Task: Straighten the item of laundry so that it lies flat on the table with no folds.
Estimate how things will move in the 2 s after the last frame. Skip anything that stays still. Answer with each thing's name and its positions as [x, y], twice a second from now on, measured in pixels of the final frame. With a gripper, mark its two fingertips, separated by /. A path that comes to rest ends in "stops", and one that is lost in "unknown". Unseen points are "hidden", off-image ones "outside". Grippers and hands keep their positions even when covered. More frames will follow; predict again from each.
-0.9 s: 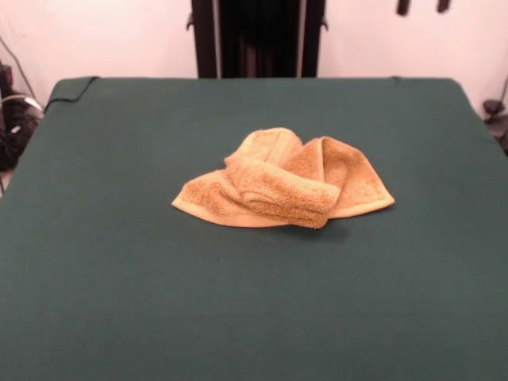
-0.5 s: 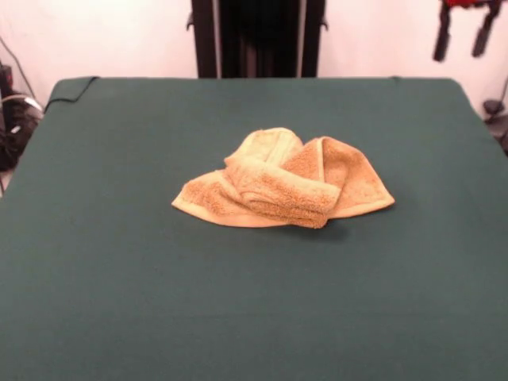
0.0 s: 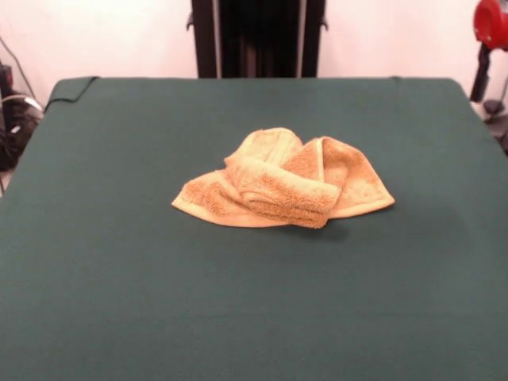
gripper: outside/[485, 99] [504, 124]/[469, 125] [448, 129]/[408, 128] [410, 127]/[367, 125] [380, 126]/[337, 123]

